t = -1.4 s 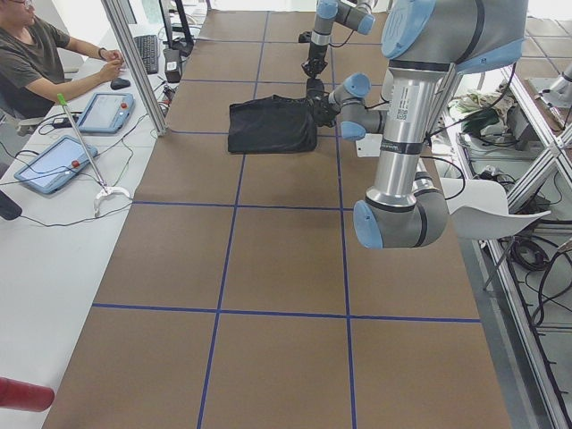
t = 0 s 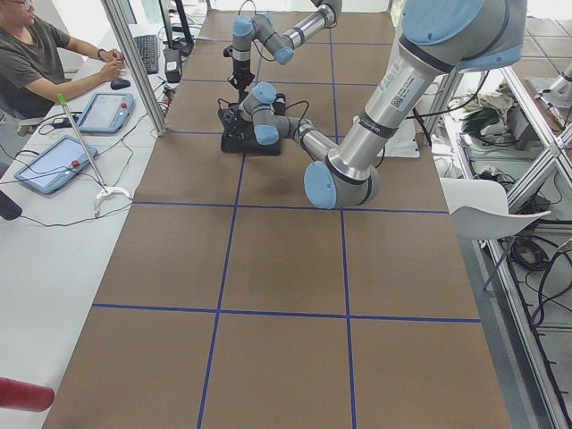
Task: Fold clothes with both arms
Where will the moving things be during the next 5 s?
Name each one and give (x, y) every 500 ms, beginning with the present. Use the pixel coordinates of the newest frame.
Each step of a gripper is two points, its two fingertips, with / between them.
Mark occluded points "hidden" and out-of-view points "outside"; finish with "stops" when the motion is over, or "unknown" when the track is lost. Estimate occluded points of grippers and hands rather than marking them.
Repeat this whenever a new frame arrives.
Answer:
robot's left gripper: (228, 135)/(227, 134) (210, 143)/(206, 132) (215, 140)/(209, 120) (221, 154)/(222, 133) (224, 188)/(233, 168) (217, 236)/(234, 215) (217, 265)/(236, 242) (230, 275)/(245, 248) (238, 284)/(251, 256) (235, 284)/(246, 255) (233, 281)/(244, 252)
robot's right gripper: (242, 94)/(243, 93) (212, 97)/(224, 94) (208, 94)/(225, 90) (223, 79)/(234, 73) (247, 54)/(250, 46) (262, 35)/(262, 27) (275, 23)/(274, 16) (281, 22)/(280, 14) (277, 17)/(276, 9) (277, 12)/(276, 4) (279, 13)/(279, 5)

